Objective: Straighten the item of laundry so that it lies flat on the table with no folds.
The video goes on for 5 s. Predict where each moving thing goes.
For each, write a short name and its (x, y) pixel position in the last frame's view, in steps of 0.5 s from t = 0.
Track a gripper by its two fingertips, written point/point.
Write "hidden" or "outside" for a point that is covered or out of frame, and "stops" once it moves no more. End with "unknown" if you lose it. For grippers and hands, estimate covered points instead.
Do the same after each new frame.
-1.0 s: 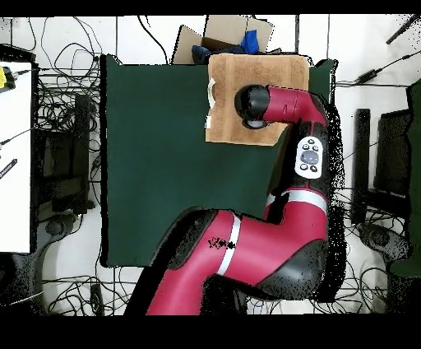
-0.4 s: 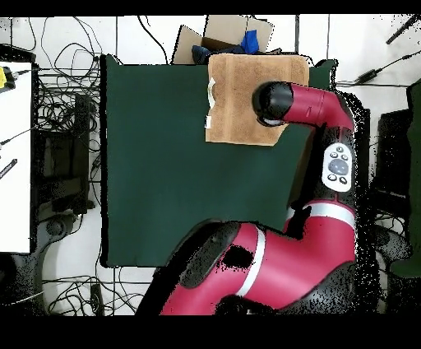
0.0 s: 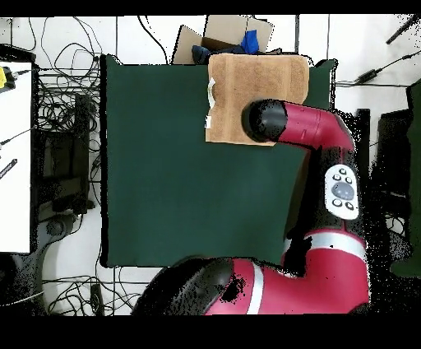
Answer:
gripper: (270, 112)/(270, 112) (248, 121)/(248, 121) (245, 121)/(245, 121) (244, 125)/(244, 125) (244, 127)/(244, 127) (245, 130)/(245, 130) (244, 128)/(244, 128) (251, 115)/(251, 115) (260, 102)/(260, 102) (259, 95)/(259, 95) (253, 105)/(253, 105)

